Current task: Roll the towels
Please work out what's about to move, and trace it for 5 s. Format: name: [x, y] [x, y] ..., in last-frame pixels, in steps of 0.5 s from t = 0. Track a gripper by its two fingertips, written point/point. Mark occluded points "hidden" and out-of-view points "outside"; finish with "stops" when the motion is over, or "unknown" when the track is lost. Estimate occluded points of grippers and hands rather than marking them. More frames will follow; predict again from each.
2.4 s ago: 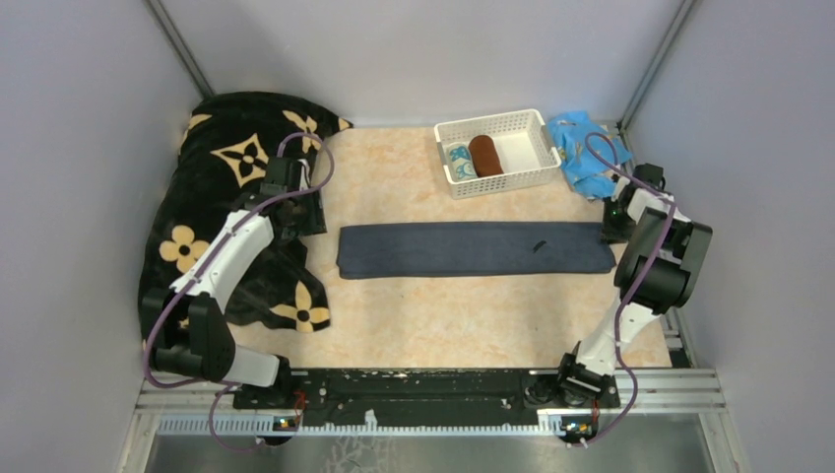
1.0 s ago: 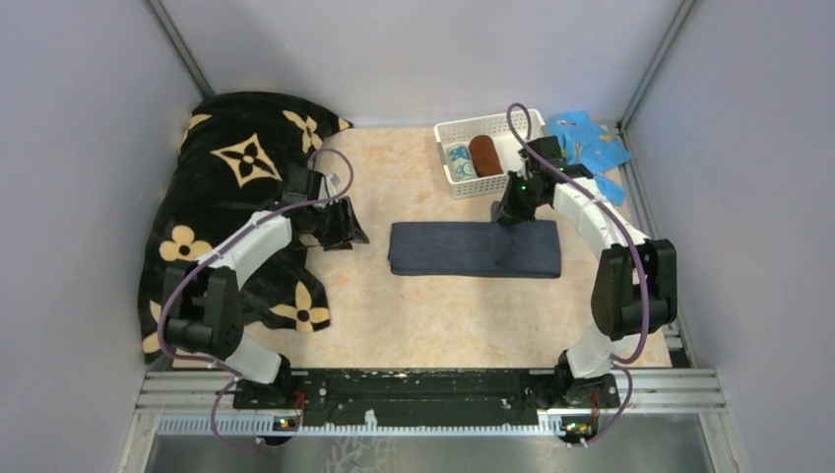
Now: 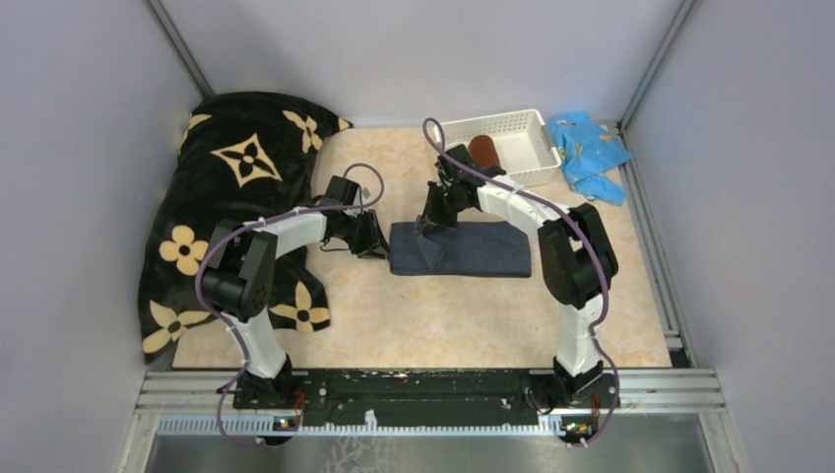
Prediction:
dark blue-grey towel: [461, 248] [457, 248] [454, 248] [453, 248] [453, 248] [452, 250] [451, 251] [451, 251] [446, 256] [437, 264] [433, 268]
robot's left gripper: [387, 256]/[393, 253] [390, 257]/[392, 255] [389, 259]/[393, 257] [373, 263]/[386, 257] [397, 236]/[410, 233] [389, 270]/[396, 267] [385, 244]/[397, 239] [390, 245]/[400, 240] [386, 231]/[396, 226] [375, 207]/[390, 204] [363, 239]/[379, 235]
robot's right gripper: [416, 233]/[417, 234] [404, 229]/[405, 229] [397, 231]/[400, 233] [403, 226]/[423, 232] [481, 239]/[499, 248] [490, 255]/[506, 266] [488, 221]/[503, 230] [488, 221]/[500, 232] [489, 231]/[503, 242] [462, 281]/[481, 284] [463, 264]/[475, 263]

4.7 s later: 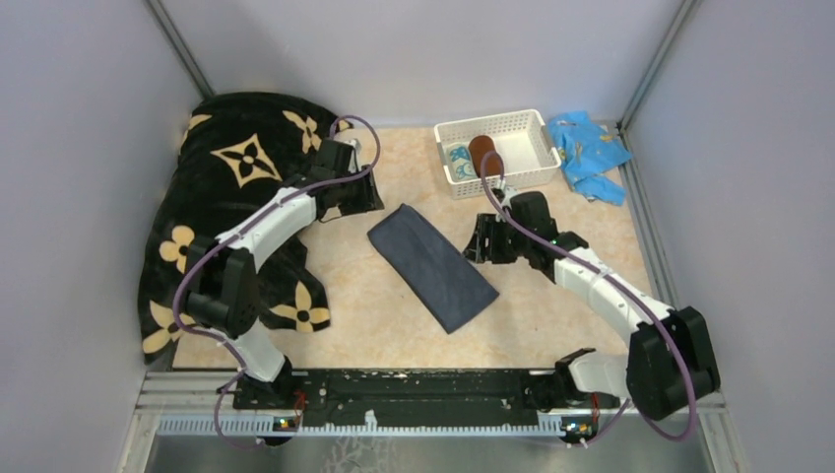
dark blue-grey towel: [433, 268] [433, 268] [433, 268] [429, 256] [427, 248] [423, 251] [413, 253] [410, 254] [410, 259] stops
robot's left gripper: [367, 209]/[382, 206] [363, 239]/[380, 235] [366, 236]/[377, 234] [381, 206]/[387, 205] [374, 205]/[391, 204] [400, 214]/[416, 213] [408, 209]/[429, 211] [360, 208]/[384, 204] [343, 278]/[365, 268] [351, 303]/[370, 291] [360, 316]/[378, 302]
robot's right gripper: [464, 254]/[480, 254] [453, 254]/[464, 253] [432, 246]/[439, 246] [446, 241]/[453, 243] [449, 251]/[459, 251] [430, 292]/[440, 288] [390, 314]/[399, 306] [400, 308]/[409, 289] [415, 324]/[420, 305] [418, 322]/[421, 313] [407, 325]/[408, 325]

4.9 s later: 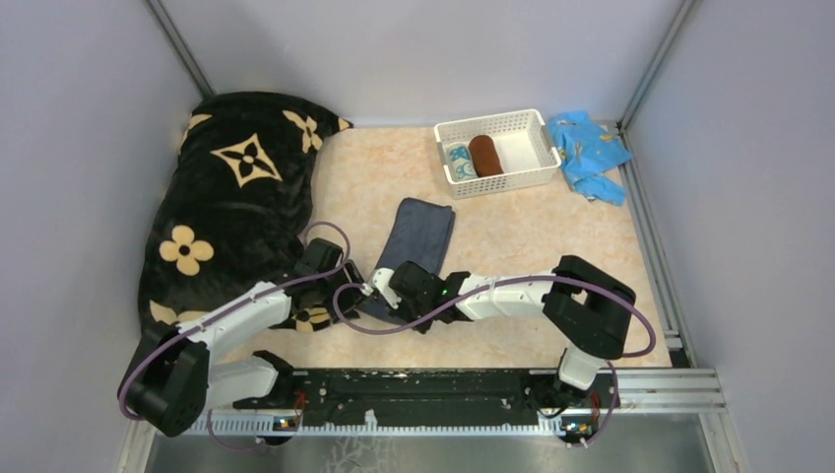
robot's left gripper: [360, 314]/[378, 301] [358, 320]/[371, 308] [353, 305]/[359, 300] [343, 301]/[361, 289] [349, 309]/[368, 299] [355, 309]/[373, 297] [359, 305]/[374, 296] [361, 305]/[374, 296] [363, 303]/[377, 295] [349, 299]/[368, 287] [340, 295]/[363, 279]
robot's right gripper: [409, 324]/[409, 323] [404, 333]/[404, 332] [401, 330]/[402, 330] [405, 326]/[406, 326] [412, 323]/[413, 323] [411, 319]/[412, 319] [412, 308]/[420, 301] [397, 326]/[404, 308] [395, 325]/[401, 309] stops

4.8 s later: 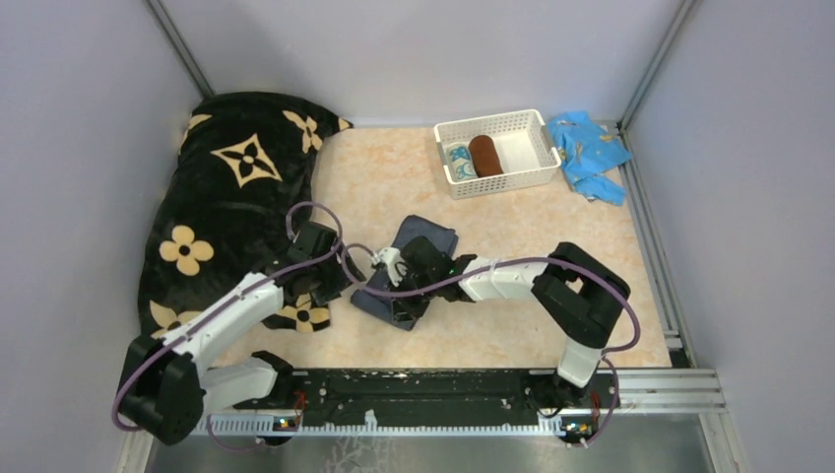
robot's left gripper: [340, 293]/[363, 278] [347, 308]/[369, 293] [360, 301]/[377, 289] [364, 298]/[379, 287] [365, 297]/[380, 286] [359, 296]/[379, 282] [342, 295]/[365, 279] [357, 304]/[379, 289] [363, 297]/[381, 284] stops
robot's right gripper: [394, 318]/[394, 318] [401, 312]/[401, 312] [403, 309]/[404, 309] [399, 304]/[408, 291] [403, 323]/[410, 303] [406, 311]/[408, 307] [401, 315]/[402, 314] [409, 310]/[410, 310] [411, 295]/[422, 286] [400, 318]/[410, 297] [407, 309]/[414, 294]

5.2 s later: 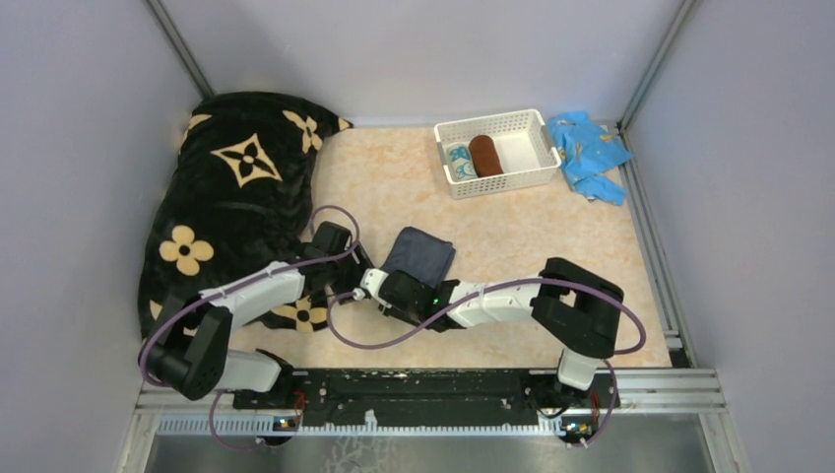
dark blue-grey towel: [410, 274] [398, 285] [401, 282] [403, 280] [403, 280] [397, 281] [384, 289] [383, 290] [382, 290] [383, 289] hidden
robot's left gripper: [363, 294]/[383, 280] [346, 296]/[369, 279] [357, 304]/[377, 289] [360, 300]/[378, 285] [359, 300]/[377, 285] [360, 297]/[378, 283] [336, 299]/[359, 282] [340, 312]/[362, 294] [348, 296]/[366, 277] [350, 303]/[363, 290] [352, 299]/[364, 287]
robot's right gripper: [407, 311]/[411, 302] [399, 319]/[403, 315] [403, 312]/[407, 311] [400, 296]/[411, 280] [406, 320]/[412, 299] [408, 304]/[412, 292] [388, 315]/[390, 311] [392, 310]/[395, 309] [392, 309]/[395, 308] [392, 307]/[397, 304] [391, 306]/[401, 284]

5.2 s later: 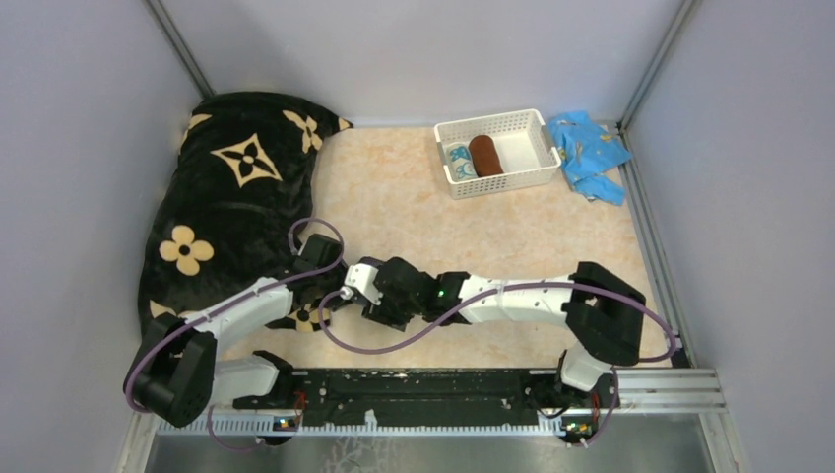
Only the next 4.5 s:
dark blue-grey towel: hidden [385, 286] hidden [392, 285] [393, 283] [395, 282] hidden hidden [403, 269] [436, 212]
robot's left gripper: [352, 299]/[364, 287] [352, 295]/[366, 284] [353, 286]/[376, 272] [346, 288]/[367, 271] [360, 286]/[379, 271] [364, 281]/[381, 266] [364, 280]/[382, 266] [364, 278]/[382, 264] [358, 268]/[380, 254] [313, 204]/[339, 190]
robot's right gripper: [385, 314]/[392, 290] [393, 309]/[398, 292] [394, 311]/[399, 301] [399, 306]/[403, 304] [400, 304]/[404, 304] [396, 294]/[417, 272] [396, 311]/[407, 281] [403, 296]/[410, 276] [405, 285]/[409, 277] [436, 236]/[443, 229]

